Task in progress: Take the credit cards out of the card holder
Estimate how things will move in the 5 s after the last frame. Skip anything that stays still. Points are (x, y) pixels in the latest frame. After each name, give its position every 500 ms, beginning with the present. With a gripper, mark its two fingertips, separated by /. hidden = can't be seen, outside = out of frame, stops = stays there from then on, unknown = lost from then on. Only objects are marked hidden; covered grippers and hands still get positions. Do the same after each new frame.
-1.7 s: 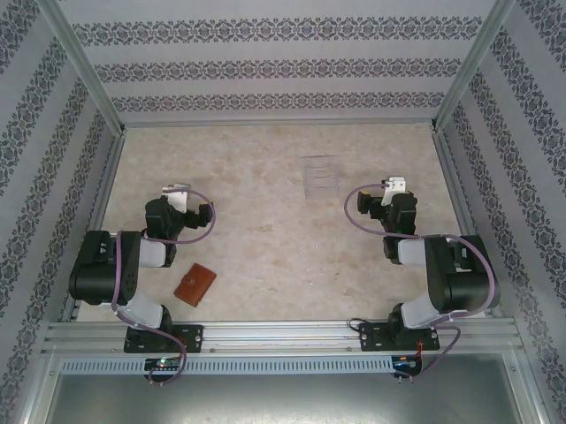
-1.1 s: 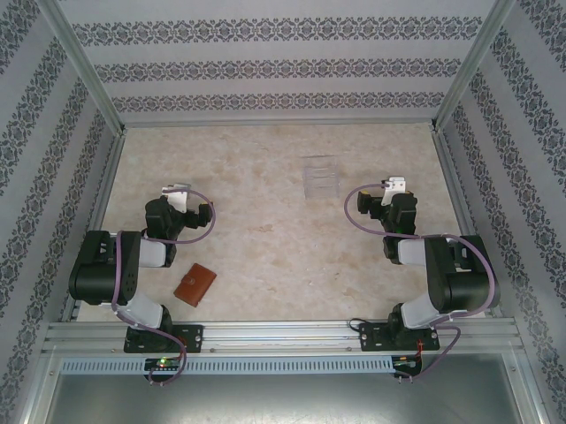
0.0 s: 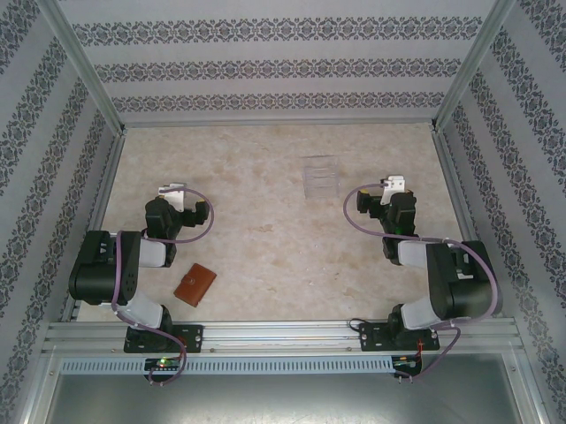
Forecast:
clear acrylic card stand: (321, 177) (321, 177) (321, 177) (321, 177) (319, 178) (309, 187) (295, 199) (288, 202) stops
brown leather card holder: (195, 284) (195, 284) (195, 284) (195, 284) (195, 284) (195, 284) (195, 284) (195, 284) (197, 285) (203, 286) (209, 287)
robot's left gripper: (177, 194)/(206, 198) (169, 191)/(199, 193) (158, 174)/(186, 166) (175, 199)/(200, 189) (177, 204)/(202, 193) (182, 203)/(208, 193) (196, 210)/(226, 207) (196, 232)/(226, 232) (186, 261)/(219, 257) (186, 285)/(218, 277) (193, 289)/(224, 277)
robot's right gripper: (363, 190)/(393, 188) (347, 169)/(374, 165) (335, 160)/(348, 160) (329, 158)/(339, 159) (327, 163)/(331, 163) (321, 173)/(322, 173) (303, 186)/(305, 186) (299, 188)/(305, 188) (297, 181)/(307, 182) stops

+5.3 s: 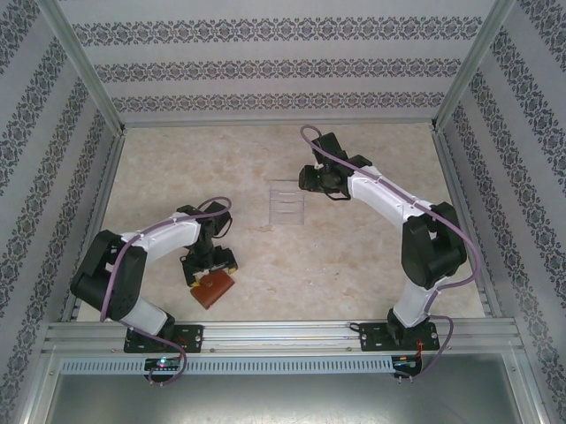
brown leather card holder: (212, 288) (223, 280) (234, 272) (245, 265) (258, 258) (266, 256) (271, 257) stops
robot's left gripper: (205, 284)/(232, 273) (244, 254)/(269, 246) (232, 242)/(254, 236) (223, 275)/(237, 270) (244, 262)/(254, 257) (258, 251)/(266, 248) (259, 257)/(263, 255) (262, 260)/(264, 259) (262, 260)/(264, 259) (261, 260)/(263, 259) (256, 262)/(258, 261)
robot's right gripper: (302, 182)/(313, 183) (307, 178)/(318, 179) (287, 209)/(297, 209) (254, 246)/(261, 245) (261, 259)/(267, 259) (277, 256)/(287, 256) (269, 251)/(284, 252) (267, 255)/(282, 256) (271, 257)/(282, 257) (274, 255)/(276, 255) (277, 252)/(282, 252)

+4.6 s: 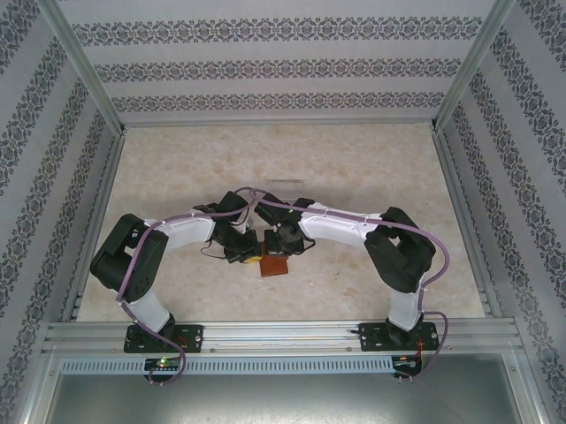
robot's left gripper: (261, 260)/(263, 259) (255, 261)/(258, 260) (247, 258)/(253, 257) (247, 258)/(254, 256) (254, 251)/(267, 247) (256, 254)/(275, 250) (257, 254)/(278, 250) (258, 254)/(280, 249) (257, 256)/(278, 252) (254, 253)/(272, 249) (250, 249)/(260, 247)
robot's right gripper: (274, 255)/(275, 255) (279, 252)/(287, 252) (271, 252)/(287, 251) (277, 254)/(288, 254) (285, 254)/(286, 254) (285, 254)/(286, 254) (282, 248)/(283, 248) (283, 248)/(284, 248) stops

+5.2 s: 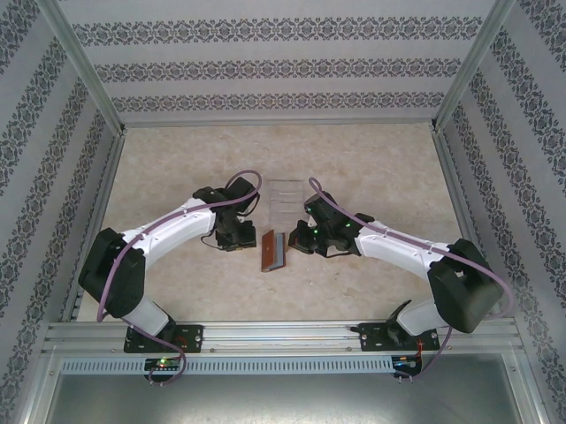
robot's left gripper: (246, 249)/(253, 248) (250, 245)/(268, 240) (260, 251)/(273, 247) (264, 249)/(265, 248) (263, 250)/(264, 250) (264, 252)/(265, 252) (264, 252)/(265, 252) (257, 255)/(262, 254) (238, 267)/(252, 266) (237, 255)/(248, 254) (267, 242)/(271, 240)
robot's right gripper: (287, 246)/(288, 246) (287, 244)/(288, 244) (287, 243)/(287, 244) (293, 247)/(294, 247) (299, 253)/(300, 253) (287, 233)/(294, 234) (282, 253)/(298, 255) (283, 258)/(298, 259) stops

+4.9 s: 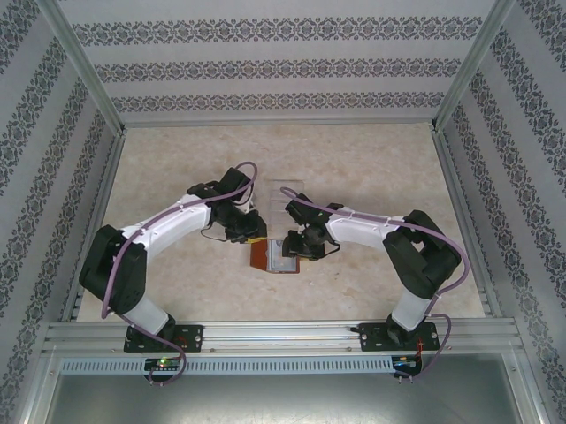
robot's left gripper: (263, 240)/(268, 238) (266, 258)/(267, 258) (265, 260)/(266, 260) (264, 253)/(266, 252) (267, 245)/(271, 243) (267, 251)/(272, 250) (268, 253)/(272, 252) (267, 254)/(271, 253) (266, 256)/(269, 255) (266, 256)/(271, 253) (270, 253)/(272, 251)

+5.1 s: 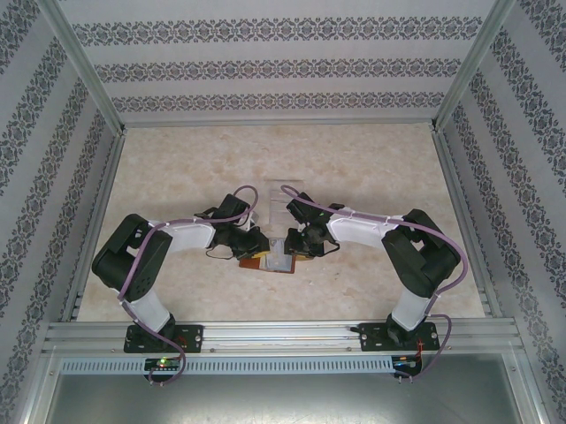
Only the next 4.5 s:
white credit card: (278, 254) (276, 254) (276, 254) (276, 254) (275, 253) (272, 253) (268, 252) (263, 249) (260, 240) (256, 234)
robot's left gripper: (270, 253)/(272, 252) (269, 251)/(270, 251) (268, 251)/(269, 250) (268, 251)/(269, 250) (268, 251)/(268, 251) (265, 249)/(265, 249) (261, 248)/(261, 248) (259, 244)/(259, 244) (260, 233)/(260, 233) (258, 230)/(258, 230)
robot's right gripper: (287, 254)/(295, 255) (289, 254)/(297, 255) (279, 248)/(286, 250) (274, 251)/(281, 253) (275, 253)/(282, 254) (276, 253)/(282, 254) (276, 253)/(282, 254) (276, 253)/(282, 254) (280, 250)/(287, 251) (298, 226)/(306, 228)

